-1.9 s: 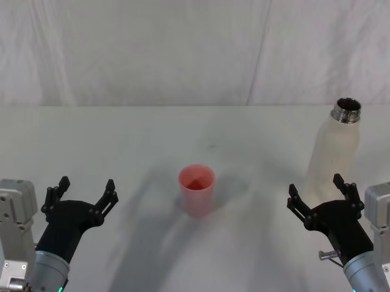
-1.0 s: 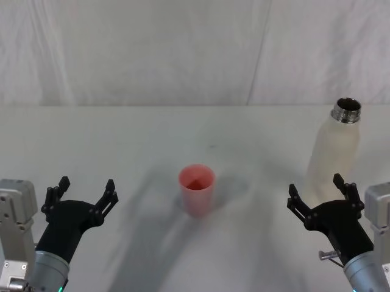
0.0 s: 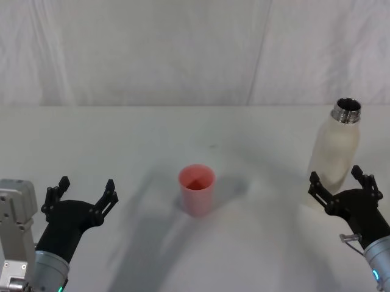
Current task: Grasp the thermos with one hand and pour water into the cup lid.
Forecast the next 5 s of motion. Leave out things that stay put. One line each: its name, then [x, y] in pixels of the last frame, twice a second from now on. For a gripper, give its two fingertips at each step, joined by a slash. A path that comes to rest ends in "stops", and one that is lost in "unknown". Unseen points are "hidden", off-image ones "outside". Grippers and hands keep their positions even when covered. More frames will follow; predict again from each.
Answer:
cream thermos bottle: [332, 157] [332, 157] [332, 157] [332, 157] [333, 157] [333, 155] [333, 146] [333, 136] [322, 134] [305, 134] [281, 138]
robot's right gripper: [314, 173]/[353, 169] [318, 167]/[357, 162] [317, 162]/[355, 157] [312, 157]/[349, 153] [309, 154]/[346, 149] [311, 154]/[345, 150] [311, 154]/[345, 149] [309, 134]/[345, 129] [300, 131]/[336, 121] [280, 143]/[314, 119] [261, 149]/[287, 118]

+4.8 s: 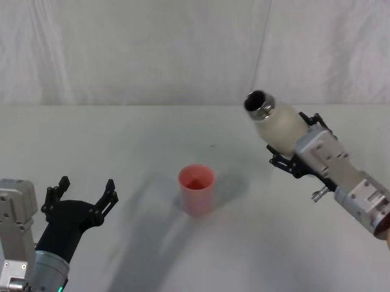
cream thermos bottle: [291, 136] [270, 141] [261, 149] [256, 151] [256, 150] [261, 147] [263, 146] [263, 146] [264, 145] [266, 142] [266, 140]
robot's right gripper: [268, 146]/[298, 117] [254, 154]/[276, 122] [248, 163]/[266, 130] [244, 164]/[257, 131] [245, 162]/[256, 129] [252, 157]/[262, 126] [252, 158]/[261, 127] [253, 157]/[260, 126] [253, 156]/[261, 125] [255, 153]/[263, 122] [255, 151]/[263, 120]

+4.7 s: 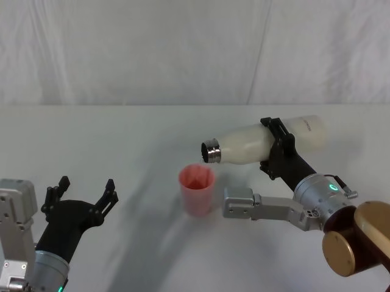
cream thermos bottle: [266, 141] [266, 140] [262, 141] [259, 143] [255, 141] [255, 139] [260, 135] [267, 133] [276, 132] [279, 137] [277, 140]
robot's right gripper: [255, 152]/[263, 121] [255, 151]/[263, 121] [256, 152]/[264, 121] [251, 154]/[261, 123] [243, 152]/[256, 120] [242, 151]/[258, 118] [241, 145]/[267, 113] [247, 136]/[280, 112] [252, 137]/[285, 120] [254, 144]/[287, 131] [254, 144]/[286, 132]

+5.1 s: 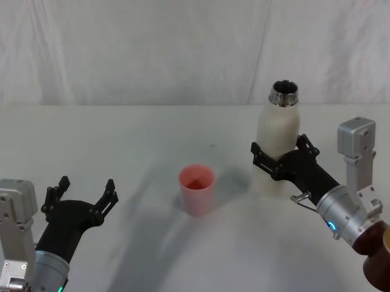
cream thermos bottle: [276, 140] [270, 140] [269, 143] [269, 146] [272, 145] [277, 144] [285, 142] [289, 142] [291, 141] stops
robot's right gripper: [253, 144]/[285, 132] [248, 144]/[279, 132] [247, 147]/[277, 135] [245, 150]/[276, 137] [247, 149]/[278, 136] [254, 146]/[285, 134] [262, 144]/[293, 133] [268, 143]/[299, 133] [270, 143]/[301, 134] stops

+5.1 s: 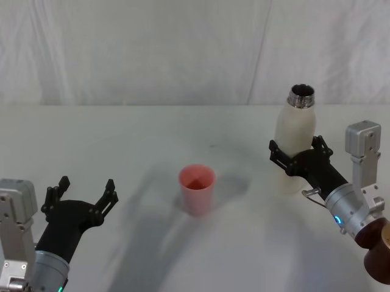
robot's right gripper: [271, 141]/[302, 133] [271, 140]/[302, 131] [271, 140]/[302, 132] [271, 140]/[302, 132] [271, 141]/[303, 132] [271, 142]/[304, 133] [275, 141]/[309, 133] [277, 146]/[310, 138] [275, 149]/[308, 142] [275, 152]/[308, 144] [275, 156]/[309, 148]

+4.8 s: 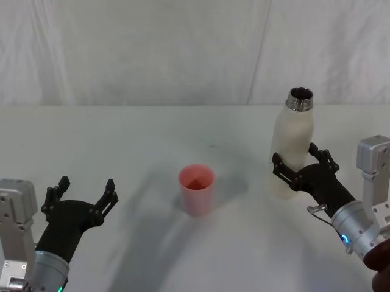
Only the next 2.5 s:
robot's right gripper: [274, 154]/[308, 146] [276, 158]/[311, 149] [281, 164]/[316, 156] [275, 179]/[311, 170] stops

